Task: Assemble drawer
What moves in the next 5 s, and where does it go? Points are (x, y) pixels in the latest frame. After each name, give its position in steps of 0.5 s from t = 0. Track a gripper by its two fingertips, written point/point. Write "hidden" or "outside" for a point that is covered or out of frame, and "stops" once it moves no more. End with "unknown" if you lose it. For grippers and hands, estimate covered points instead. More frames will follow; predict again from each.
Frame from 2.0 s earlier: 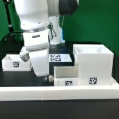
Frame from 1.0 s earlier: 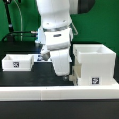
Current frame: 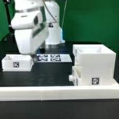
gripper: (38, 62)/(43, 55) (30, 54)/(36, 48) (21, 54)/(35, 49) (19, 52)/(36, 49) (20, 55)/(36, 54) (22, 55)/(38, 55) (24, 61)/(41, 61) (23, 65)/(39, 64) (24, 65)/(41, 64) stops

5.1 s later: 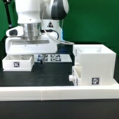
white drawer with knob: (18, 63) (19, 63) (19, 63) (25, 58) (27, 58) (33, 58) (38, 58) (45, 61) (51, 63) (56, 66) (57, 66)
gripper: (25, 64)/(41, 64) (31, 64)/(34, 64) (32, 64)/(33, 64) (37, 59)/(38, 59) (38, 57)/(39, 56) (37, 56)/(38, 56) (37, 57)/(37, 56) (36, 58)/(36, 58) (40, 60)/(40, 60) (49, 65)/(49, 64) (50, 65)/(50, 64)

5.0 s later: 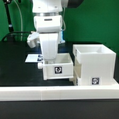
white drawer with knob: (57, 66) (60, 67) (64, 66) (66, 66) (67, 67) stops
gripper: (50, 65)/(50, 64) (53, 65)/(53, 65) (56, 65)/(56, 65) (58, 65)/(58, 65) (58, 65)/(58, 65) (60, 65)/(60, 65) (60, 65)/(60, 64) (54, 54)/(54, 48) (44, 48)/(45, 43) (39, 56)/(39, 50) (35, 66)/(36, 58)

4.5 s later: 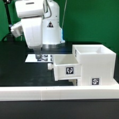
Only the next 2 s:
white drawer with knob: (68, 67) (68, 67) (73, 67) (86, 66) (90, 66)
gripper: (39, 56)/(39, 50) (35, 66)/(36, 58) (46, 66)/(48, 58) (63, 66)/(65, 56) (64, 65)/(67, 56)

